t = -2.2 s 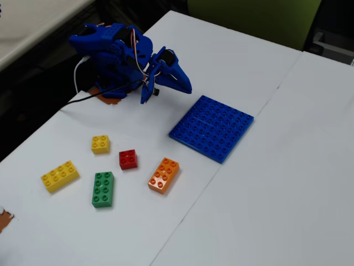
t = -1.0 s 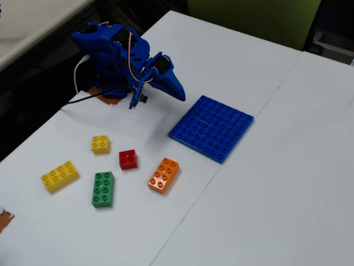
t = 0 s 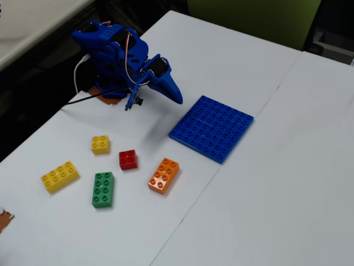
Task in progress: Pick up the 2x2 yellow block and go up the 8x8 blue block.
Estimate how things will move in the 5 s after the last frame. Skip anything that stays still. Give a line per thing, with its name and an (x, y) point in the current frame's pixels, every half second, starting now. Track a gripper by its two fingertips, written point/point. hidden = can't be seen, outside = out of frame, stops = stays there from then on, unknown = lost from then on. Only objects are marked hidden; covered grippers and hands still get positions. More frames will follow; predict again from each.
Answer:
blue robot gripper: (181, 104)/(183, 102) (184, 99)/(186, 97) (165, 98)/(168, 96) (147, 98)/(150, 95) (130, 102)/(134, 99) (114, 112)/(122, 109) (101, 123)/(114, 121) (93, 132)/(113, 130) (86, 141)/(111, 139) (88, 144)/(110, 142) (90, 147)/(110, 145)

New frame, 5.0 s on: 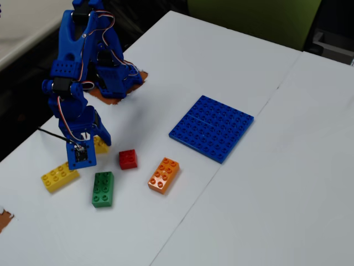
small yellow 2x2 block: (100, 144) (98, 144) (102, 135) (120, 115) (148, 96) (188, 94) (198, 97) (209, 100) stops
blue robot gripper: (90, 147)/(110, 145) (90, 147)/(108, 146) (95, 138)/(112, 135) (112, 120)/(130, 114) (140, 104)/(158, 94) (181, 103)/(195, 90) (192, 106)/(205, 93) (204, 109)/(216, 95) stops

